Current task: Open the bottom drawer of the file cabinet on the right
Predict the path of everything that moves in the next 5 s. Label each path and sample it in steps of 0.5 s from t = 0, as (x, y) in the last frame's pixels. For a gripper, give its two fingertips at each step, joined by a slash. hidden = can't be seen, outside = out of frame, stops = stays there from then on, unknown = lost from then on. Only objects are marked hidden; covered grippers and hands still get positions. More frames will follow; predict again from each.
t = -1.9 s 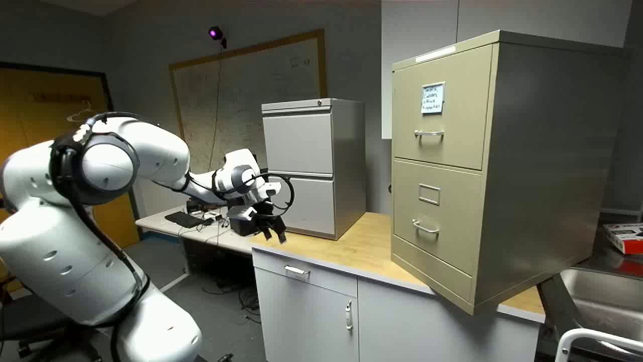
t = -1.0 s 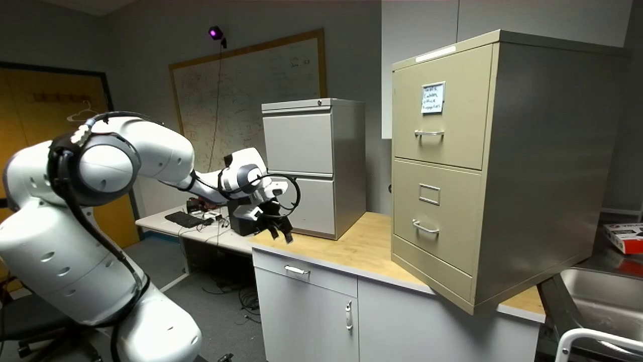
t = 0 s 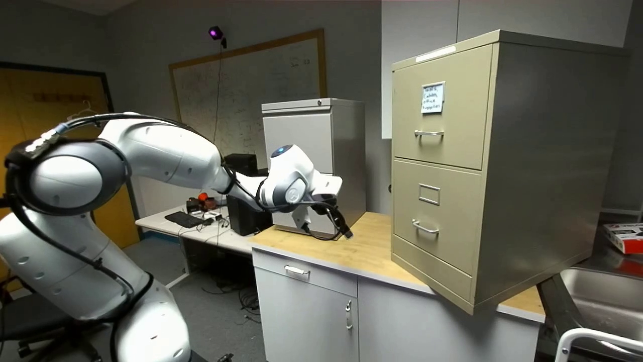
gripper: (350, 235)/(340, 221) (378, 236)/(369, 215) (390, 230)/(379, 207) (405, 239)/(394, 214) (421, 233)/(408, 209) (433, 224)/(418, 203) (439, 237)/(424, 216) (438, 250)/(423, 229) (434, 247)/(424, 231) (426, 237)/(424, 234) (420, 235)/(420, 235)

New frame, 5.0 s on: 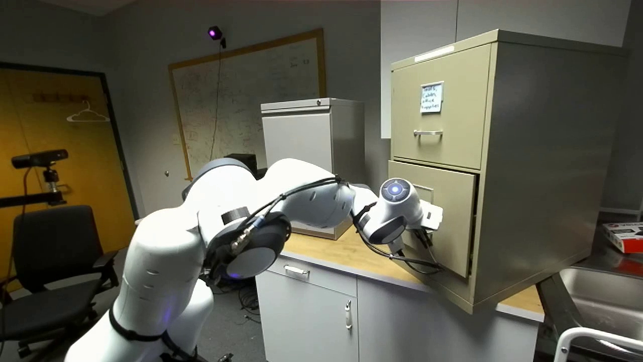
beige file cabinet drawer: (431, 215) (426, 218) (421, 221) (416, 223) (412, 225) (410, 226) (405, 228) (400, 230) stops
gripper: (420, 235)/(420, 235) (411, 238)/(411, 238) (400, 241)/(400, 241) (389, 244)/(389, 244) (383, 246)/(383, 246) (381, 246)/(381, 246) (373, 248)/(373, 248) (364, 248)/(364, 248) (358, 249)/(358, 249) stops

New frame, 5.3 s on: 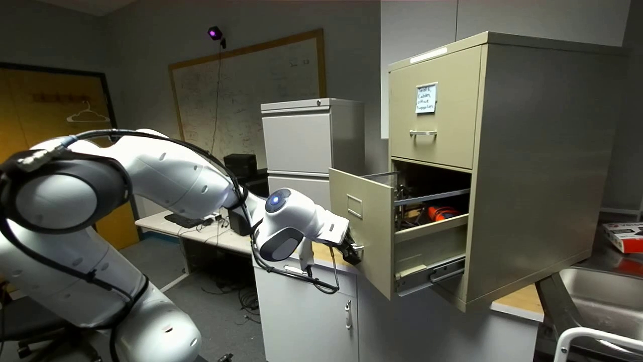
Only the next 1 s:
gripper: (357, 249)/(357, 249) (357, 251)/(355, 247) (355, 263)/(349, 247)

